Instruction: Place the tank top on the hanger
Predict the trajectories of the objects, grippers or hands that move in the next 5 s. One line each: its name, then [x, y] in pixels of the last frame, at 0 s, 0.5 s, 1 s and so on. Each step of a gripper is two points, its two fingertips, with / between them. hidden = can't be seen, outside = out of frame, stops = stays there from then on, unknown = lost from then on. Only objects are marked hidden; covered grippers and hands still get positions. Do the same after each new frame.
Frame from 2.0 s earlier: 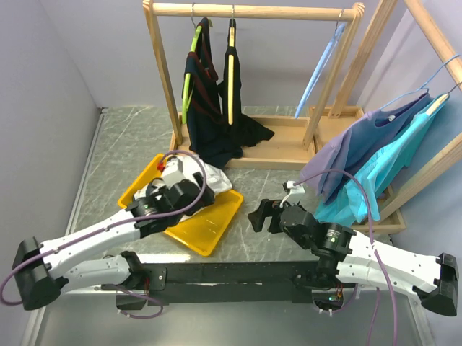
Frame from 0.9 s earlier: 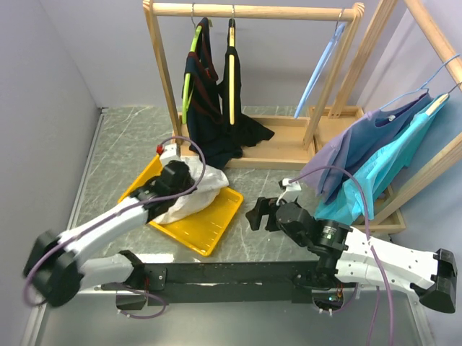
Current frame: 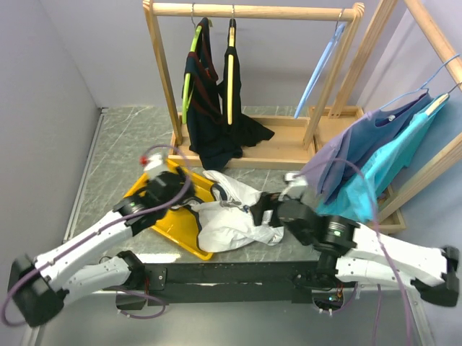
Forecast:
white tank top with navy trim: [232, 216] [232, 216] [232, 215] [231, 214] [230, 209] [228, 198] [235, 153] [241, 168] [239, 208] stops
robot's left gripper: [173, 192]/[192, 184] [163, 205]/[175, 192] [172, 207]/[180, 196] [176, 198]/[176, 198] [178, 164]/[178, 164] [176, 145]/[176, 145] [168, 85]/[168, 85] [183, 87]/[183, 87] [195, 191]/[195, 191] [184, 191]/[194, 191] [196, 146]/[205, 151]
robot's right gripper: [249, 208]/[273, 205] [215, 190]/[235, 183] [210, 190]/[222, 183] [219, 184]/[221, 183] [230, 162]/[231, 162] [243, 154]/[244, 154] [289, 91]/[290, 91] [297, 102]/[298, 102] [268, 192]/[268, 192] [259, 195]/[273, 194] [257, 203]/[271, 201]

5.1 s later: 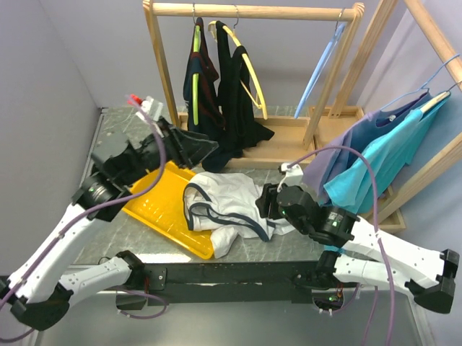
light blue plastic hanger: [321, 66] [321, 66] [321, 66] [320, 66] [317, 67] [311, 77] [301, 114] [287, 167] [275, 195] [274, 196] [271, 198]
robot's left gripper: [207, 136]/[216, 141] [193, 148]/[205, 152] [193, 151]/[205, 154] [192, 151]/[204, 154] [192, 152]/[205, 155] [192, 157]/[205, 160] [191, 167]/[205, 169] [175, 191]/[189, 185] [181, 206]/[190, 201] [190, 205]/[197, 203] [187, 205]/[195, 203]
robot's right gripper: [255, 201]/[270, 198] [274, 104]/[300, 109] [298, 64]/[323, 73] [298, 79]/[313, 84] [302, 86]/[305, 87] [305, 92]/[309, 92] [303, 141]/[306, 141] [295, 190]/[298, 190] [288, 215]/[290, 215] [291, 216]/[293, 216] [289, 221]/[291, 220]

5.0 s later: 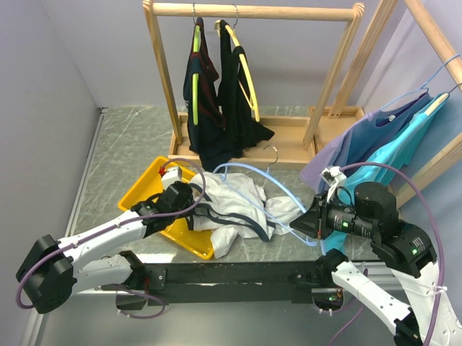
light blue plastic hanger: [271, 198] [269, 203] [271, 201] [270, 201] [269, 201] [268, 202] [265, 207] [260, 208] [254, 207] [248, 209] [239, 204]
robot's left gripper: [187, 205]/[195, 203] [188, 207]/[196, 205] [187, 211]/[196, 209] [189, 211]/[194, 210] [186, 215]/[193, 215] [186, 213]/[194, 212] [192, 196]/[192, 196] [195, 189]/[195, 189] [193, 190]/[193, 190] [198, 186]/[198, 186] [200, 184]/[200, 184]
robot's right gripper: [289, 222]/[291, 221] [289, 225]/[291, 224] [290, 223]/[292, 222] [289, 221]/[291, 220] [288, 220]/[290, 219] [288, 222]/[290, 220] [287, 229]/[288, 228] [283, 232]/[285, 230] [273, 228]/[275, 226] [270, 230]/[271, 228] [256, 225]/[257, 223]

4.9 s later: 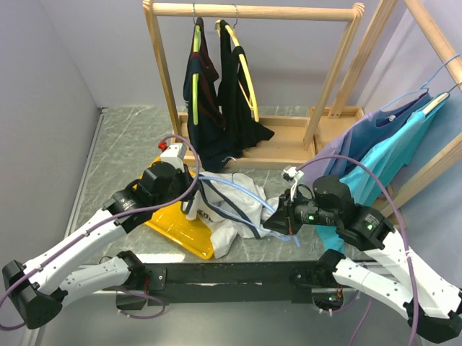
light blue plastic hanger: [243, 203] [230, 205] [224, 200] [224, 200] [224, 200] [222, 200] [213, 199] [209, 196] [211, 194] [210, 194] [204, 193]
robot's left gripper: [199, 184]/[199, 184] [198, 185]/[199, 185] [192, 178]/[204, 180] [208, 174]/[222, 179] [214, 173]/[226, 177] [220, 177]/[220, 177] [205, 176]/[205, 176] [197, 176]/[197, 176] [197, 173]/[198, 173] [196, 174]/[196, 174] [190, 173]/[190, 173]
robot's right gripper: [262, 224]/[263, 222] [247, 225]/[249, 224] [241, 221]/[242, 219] [240, 220]/[242, 218] [240, 221]/[242, 219] [241, 222]/[243, 220] [253, 210]/[266, 206] [256, 219]/[266, 217] [245, 235]/[256, 231] [251, 230]/[251, 230] [261, 210]/[261, 210]

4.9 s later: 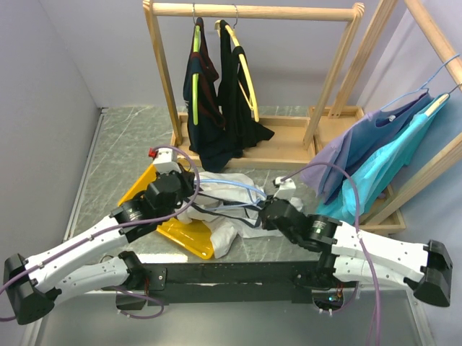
white tank top with navy trim: [235, 208] [235, 209] [235, 209] [237, 209] [242, 208] [243, 209] [241, 209] [239, 209] [247, 195] [264, 169] [281, 144]
light blue plastic hanger: [205, 192] [201, 197] [201, 197] [200, 196] [214, 190] [226, 189] [235, 190] [251, 194] [270, 170] [290, 123] [309, 85]
robot's left gripper: [192, 172]/[192, 172] [187, 176]/[187, 176] [184, 176]/[184, 176] [190, 176]/[190, 176] [208, 167]/[208, 167] [220, 166]/[220, 166] [230, 158]/[230, 158] [230, 151]/[252, 163] [205, 141]/[229, 154] [198, 144]/[220, 155] [189, 147]/[212, 158]
robot's right gripper: [260, 213]/[260, 213] [265, 200]/[265, 200] [268, 201]/[268, 201] [260, 188]/[260, 188] [244, 181]/[244, 181] [254, 182]/[271, 175] [251, 195]/[264, 183] [266, 198]/[268, 196] [295, 194]/[299, 193] [312, 131]/[316, 132] [318, 88]/[323, 89]

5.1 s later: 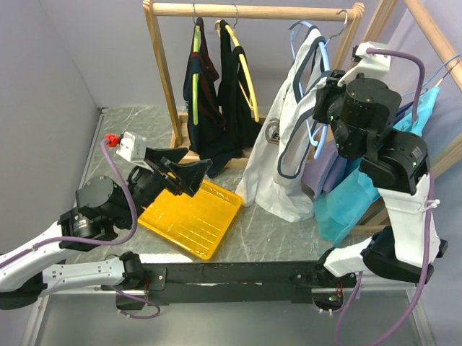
white tank top with navy trim: [286, 138] [279, 149] [275, 148] [272, 148] [269, 160] [268, 173] [270, 161] [273, 144] [271, 140] [271, 135] [269, 135]
light blue plastic hanger: [313, 81] [299, 92] [291, 92] [285, 93] [272, 117] [267, 142] [272, 121] [288, 83] [284, 75] [282, 67] [282, 68]
robot's left gripper: [188, 149]/[211, 159] [189, 152]/[211, 163] [188, 156]/[211, 166] [188, 156]/[210, 166] [195, 157]/[218, 167] [197, 157]/[219, 168] [200, 158]/[222, 169] [199, 158]/[221, 169] [194, 157]/[216, 168] stops
robot's right gripper: [319, 89]/[324, 90] [303, 96]/[308, 96] [288, 77]/[293, 77] [279, 97]/[284, 97] [270, 127]/[275, 128] [268, 143]/[272, 144] [274, 122]/[278, 123] [293, 82]/[297, 83] [287, 78]/[292, 78] [285, 68]/[290, 68] [283, 71]/[287, 71]

